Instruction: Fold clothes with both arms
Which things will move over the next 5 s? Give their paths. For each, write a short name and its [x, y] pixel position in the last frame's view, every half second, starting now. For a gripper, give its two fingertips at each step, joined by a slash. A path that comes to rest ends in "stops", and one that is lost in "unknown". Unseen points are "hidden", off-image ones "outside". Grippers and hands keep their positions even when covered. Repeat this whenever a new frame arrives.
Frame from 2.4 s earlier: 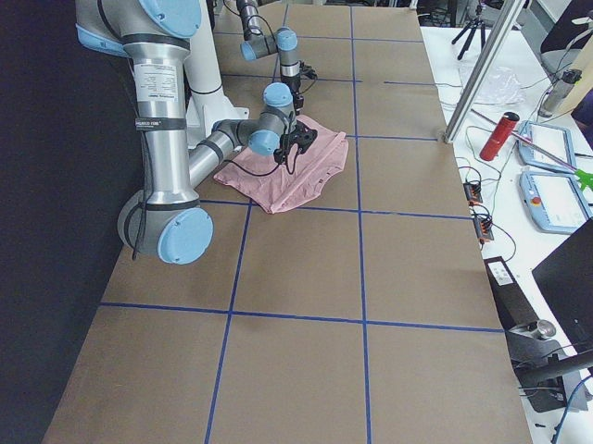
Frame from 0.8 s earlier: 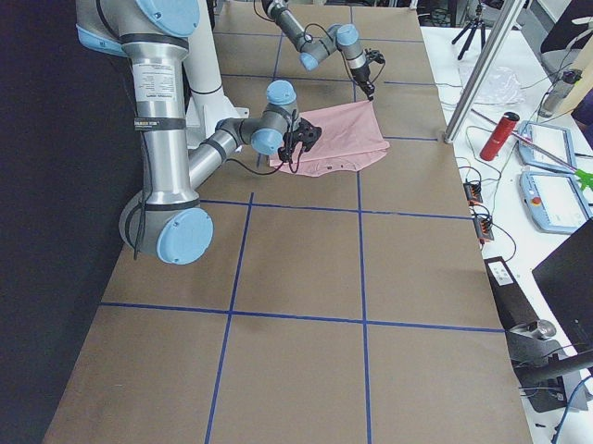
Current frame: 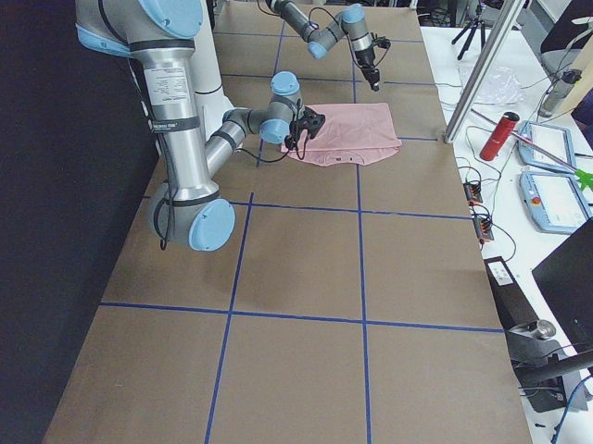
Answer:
robot's left gripper: [375, 92]/[378, 93] [362, 84]/[365, 85] [361, 84]/[364, 85] [360, 85]/[363, 86] [360, 85]/[363, 86] [360, 85]/[363, 86] [338, 92]/[342, 92] [298, 102]/[302, 105] [287, 104]/[291, 108] [284, 106]/[288, 109] [282, 106]/[286, 110]
robot's right gripper: [310, 131]/[297, 149] [305, 134]/[295, 150] [299, 141]/[290, 153] [298, 146]/[290, 156] [296, 148]/[290, 156] [292, 151]/[292, 151] [292, 145]/[292, 145] stops

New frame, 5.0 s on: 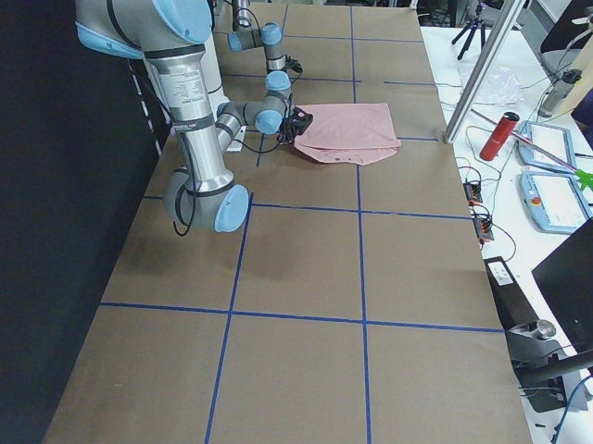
pink shirt: [344, 132] [336, 134] [329, 135] [327, 137] [331, 139] [335, 141] [339, 141] [341, 141] [344, 141] stops
robot's left gripper: [282, 106]/[286, 110] [283, 108]/[283, 108] [281, 103]/[281, 103] [272, 86]/[272, 86] [290, 81]/[290, 81] [316, 88]/[316, 88] [333, 98]/[333, 98] [339, 96]/[339, 96] [344, 96]/[344, 96] [372, 98]/[375, 100] [377, 87]/[386, 90]
robot's right gripper: [292, 143]/[292, 144] [292, 143]/[292, 144] [286, 141]/[286, 142] [270, 131]/[270, 132] [302, 126]/[301, 127] [335, 132]/[334, 133] [350, 136]/[350, 137] [361, 135]/[360, 136] [369, 140]/[368, 140] [384, 146]/[381, 149] [399, 139]/[389, 154]

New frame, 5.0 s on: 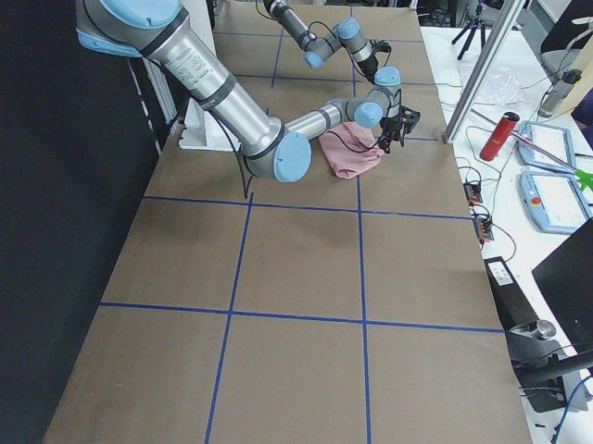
robot's left gripper: [377, 87]/[387, 90] [367, 58]/[370, 63] [362, 23]/[358, 30] outside/[342, 5] outside outside outside stops
robot's right gripper: [399, 139]/[389, 154] [399, 168]/[392, 188] [388, 217]/[387, 243] [344, 267]/[347, 297] [319, 275]/[322, 308] [302, 275]/[303, 309] [301, 276]/[302, 309] [300, 277]/[301, 310] [300, 278]/[301, 312] [299, 279]/[300, 313] [298, 283]/[298, 316]

